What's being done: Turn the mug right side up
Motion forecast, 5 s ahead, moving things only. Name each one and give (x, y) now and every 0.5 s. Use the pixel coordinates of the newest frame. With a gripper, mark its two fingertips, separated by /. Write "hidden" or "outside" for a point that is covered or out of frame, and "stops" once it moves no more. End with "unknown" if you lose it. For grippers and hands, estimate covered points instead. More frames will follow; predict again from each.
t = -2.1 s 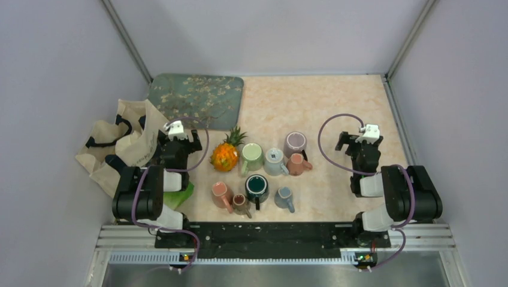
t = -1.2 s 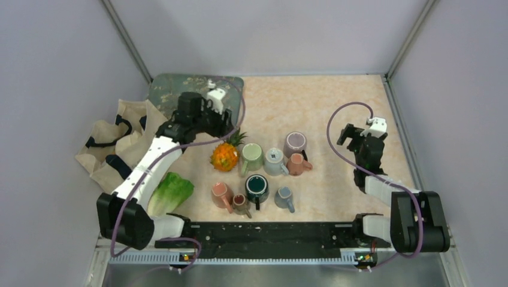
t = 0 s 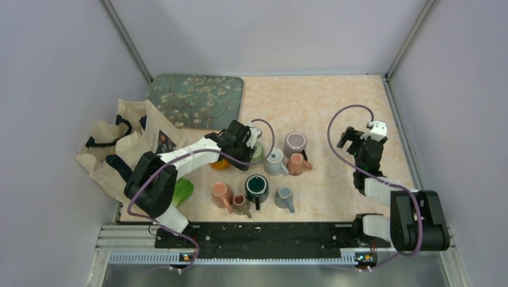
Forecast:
light green mug: (253, 155) (254, 139) (256, 113) (263, 102) (270, 102) (267, 111) (254, 121) (247, 126) (245, 123) (243, 124) (235, 117)
robot's left gripper: (244, 166)/(248, 168) (243, 153)/(245, 153) (251, 123)/(252, 123) (258, 118)/(259, 118) (265, 120)/(266, 120) (236, 114)/(247, 114) (224, 86)/(237, 92) (230, 104)/(242, 115) (233, 113)/(235, 115) (233, 117)/(234, 118) (229, 117)/(230, 118)
robot's right gripper: (344, 133)/(366, 139) (333, 127)/(354, 130) (288, 107)/(302, 106) (268, 104)/(269, 105) (266, 103)/(266, 103) (268, 108)/(269, 108) (246, 136)/(246, 134) (246, 132)/(246, 131) (243, 129)/(242, 127) (244, 134)/(242, 129) (246, 133)/(244, 120)

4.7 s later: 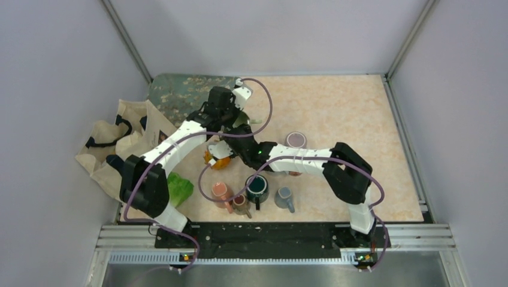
light green mug: (241, 121) (230, 113) (208, 91) (197, 95) (195, 98) (197, 101) (197, 101) (183, 92) (163, 82) (160, 81) (159, 81)
robot's left gripper: (232, 116)/(233, 116) (222, 115)/(223, 115) (200, 90)/(201, 90) (186, 101)/(187, 101) (181, 95)/(193, 94) (202, 84)/(207, 86) (208, 110)/(210, 111) (196, 99)/(198, 100) (175, 92)/(178, 94) (180, 91)/(187, 96) (197, 91)/(209, 96)
robot's right gripper: (245, 134)/(242, 125) (247, 129)/(246, 116) (251, 121)/(256, 106) (261, 127)/(268, 113) (263, 128)/(270, 113) (273, 131)/(282, 118) (291, 124)/(304, 114) (295, 122)/(309, 112) (298, 121)/(313, 111) (301, 118)/(319, 109) (278, 153)/(288, 139)

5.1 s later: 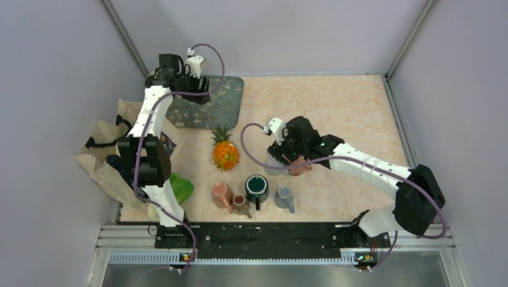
pale blue-grey footed mug: (275, 161) (275, 161) (275, 161) (273, 156) (268, 126) (264, 99) (258, 96) (233, 93) (205, 97) (191, 104) (188, 105)
robot's left gripper: (198, 95)/(210, 100) (202, 116)/(213, 119) (203, 117)/(214, 119) (205, 118)/(215, 119) (222, 110)/(229, 108) (246, 101)/(252, 98) (256, 99)/(256, 99) (239, 105)/(239, 105) (204, 98)/(204, 98) (192, 106)/(192, 107) (185, 96)/(195, 104)
robot's right gripper: (277, 159)/(286, 145) (280, 169)/(288, 160) (279, 172)/(287, 165) (280, 165)/(281, 164) (273, 136)/(274, 136) (264, 110)/(265, 110) (256, 111)/(256, 110) (251, 121)/(262, 120) (259, 128)/(274, 123) (263, 129)/(280, 122) (265, 127)/(282, 119)

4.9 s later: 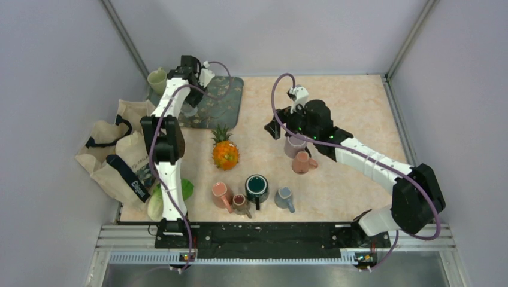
pale blue-grey footed mug: (189, 106) (185, 101) (183, 99) (163, 99) (154, 100) stops
robot's left gripper: (184, 98)/(194, 106) (210, 92)/(211, 93) (199, 109)/(199, 109) (180, 106)/(180, 106) (176, 106)/(178, 108) (192, 96)/(203, 101) (187, 136)/(199, 139) (186, 133)/(198, 137) (187, 134)/(199, 137) stops
robot's right gripper: (265, 127)/(281, 119) (269, 131)/(286, 123) (274, 134)/(291, 125) (274, 133)/(292, 125) (284, 139)/(303, 129) (256, 179)/(271, 161) (255, 207)/(270, 195) (255, 202)/(268, 194) (263, 183)/(275, 178) (260, 182)/(274, 175) (267, 174)/(269, 173)

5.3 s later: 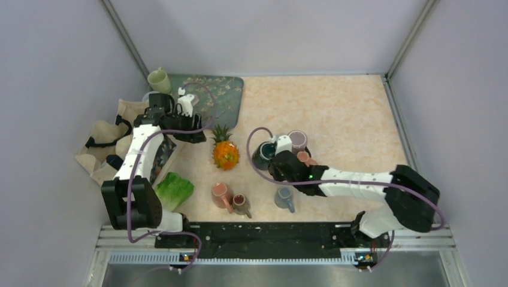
dark teal mug: (265, 155) (261, 121) (256, 109) (244, 106) (207, 99) (194, 102) (193, 106) (192, 105) (187, 97) (177, 83) (179, 77)
robot's left gripper: (195, 136)/(206, 139) (233, 120)/(241, 123) (250, 114)/(253, 116) (253, 113)/(253, 113) (215, 105)/(216, 105) (197, 112)/(197, 112) (186, 104)/(194, 111) (207, 100)/(207, 100) (194, 114)/(194, 114) (180, 96)/(180, 96) (180, 97)/(180, 97)
robot's right gripper: (271, 167)/(273, 167) (264, 132)/(266, 132) (256, 129)/(257, 129) (247, 125)/(251, 125) (245, 138)/(260, 136) (251, 136)/(268, 132) (252, 138)/(269, 133) (257, 142)/(274, 136) (262, 141)/(281, 136) (266, 142)/(285, 137) (270, 146)/(290, 138)

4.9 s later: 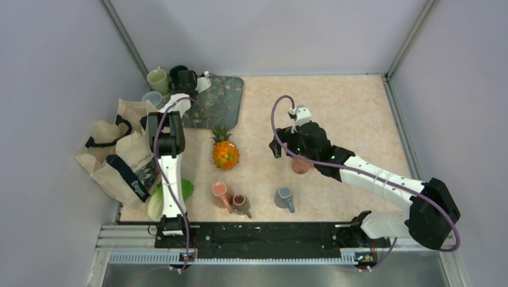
small slate blue mug: (284, 198) (284, 198) (284, 198) (284, 196) (282, 184) (272, 140) (256, 115) (246, 110) (233, 104) hidden hidden
robot's left gripper: (179, 93)/(179, 93) (185, 93)/(189, 96) (190, 130)/(201, 136) (198, 132)/(209, 137) (201, 133)/(211, 137) (220, 113)/(226, 115) (243, 118)/(247, 119) (252, 115)/(252, 115) (224, 108)/(225, 109) (187, 102)/(188, 103) (181, 105)/(184, 107)
robot's right gripper: (270, 145)/(290, 138) (250, 191)/(264, 171) (269, 197)/(288, 181) (286, 205)/(299, 197) (288, 197)/(289, 196) (272, 144)/(273, 143) (256, 125)/(256, 125) (248, 123)/(249, 123) (245, 136)/(258, 134) (256, 138)/(272, 133) (258, 140)/(276, 134)

